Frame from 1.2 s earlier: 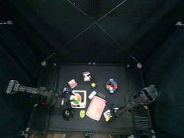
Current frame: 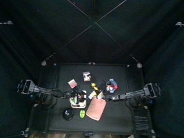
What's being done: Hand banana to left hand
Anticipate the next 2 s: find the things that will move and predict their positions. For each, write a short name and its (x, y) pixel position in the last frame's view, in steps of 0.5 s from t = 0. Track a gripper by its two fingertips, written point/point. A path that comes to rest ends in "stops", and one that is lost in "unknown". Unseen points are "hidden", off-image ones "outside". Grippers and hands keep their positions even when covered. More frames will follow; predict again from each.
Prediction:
left gripper: (86, 99)/(86, 94) (89, 98)/(89, 92) (91, 97)/(91, 90) (91, 95)/(91, 91) (92, 94)/(92, 92)

